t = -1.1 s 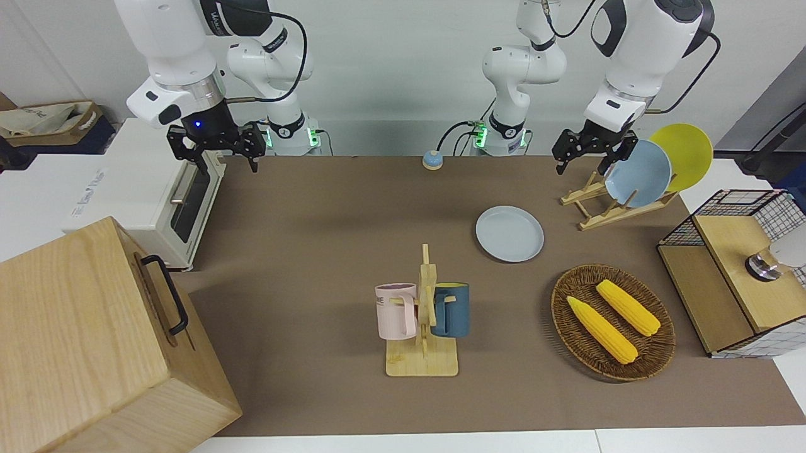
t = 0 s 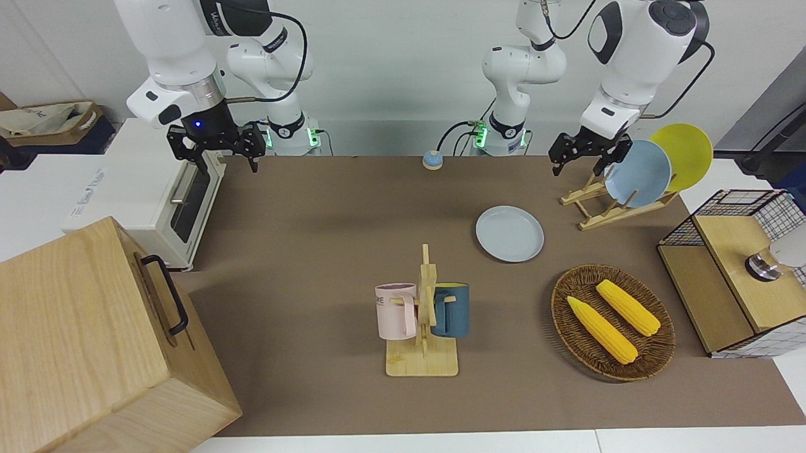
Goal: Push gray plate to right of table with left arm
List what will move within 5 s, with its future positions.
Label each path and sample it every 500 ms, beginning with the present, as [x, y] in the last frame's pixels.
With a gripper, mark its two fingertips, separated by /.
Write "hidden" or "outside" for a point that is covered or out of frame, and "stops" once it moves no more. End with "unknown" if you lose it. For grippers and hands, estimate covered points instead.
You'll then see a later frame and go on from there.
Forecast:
gray plate: [510, 234] [510, 234] [510, 234] [510, 234] [510, 234] [510, 234] [510, 233] [509, 231] [501, 229] [488, 228] [448, 226]
robot's left gripper: [557, 172]/[594, 172] [545, 185]/[580, 184] [537, 199]/[570, 198] [530, 211]/[561, 210] [521, 221]/[551, 220] [520, 223]/[549, 222] [526, 226]/[541, 225] [535, 227]/[537, 226] [531, 227]/[531, 227] [495, 223]/[495, 223] [457, 221]/[458, 221]

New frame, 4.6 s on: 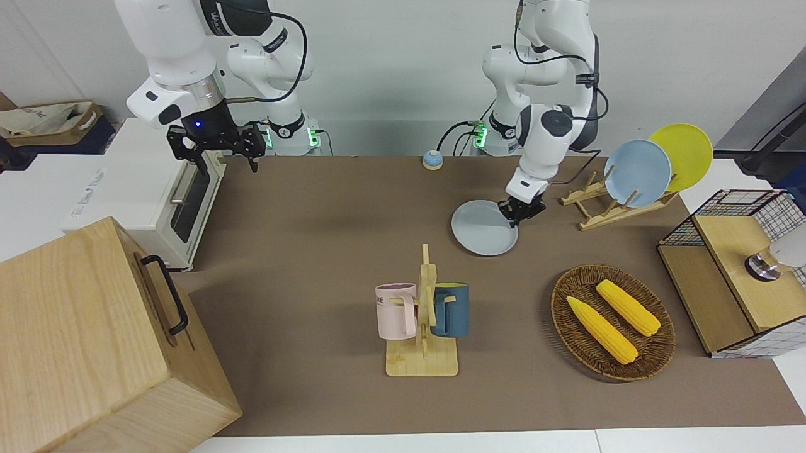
gray plate: [485, 228] [438, 225] [401, 225] [373, 226] [342, 227] [323, 228] stops
robot's left gripper: [488, 222]/[488, 222] [451, 221]/[451, 221] [419, 220]/[419, 219] [388, 219]/[388, 219] [362, 218]/[362, 218] [349, 220]/[352, 219] [338, 220]/[363, 216] [337, 221]/[366, 216] [374, 222]/[404, 215] [425, 213]/[456, 205] [489, 194]/[522, 189]

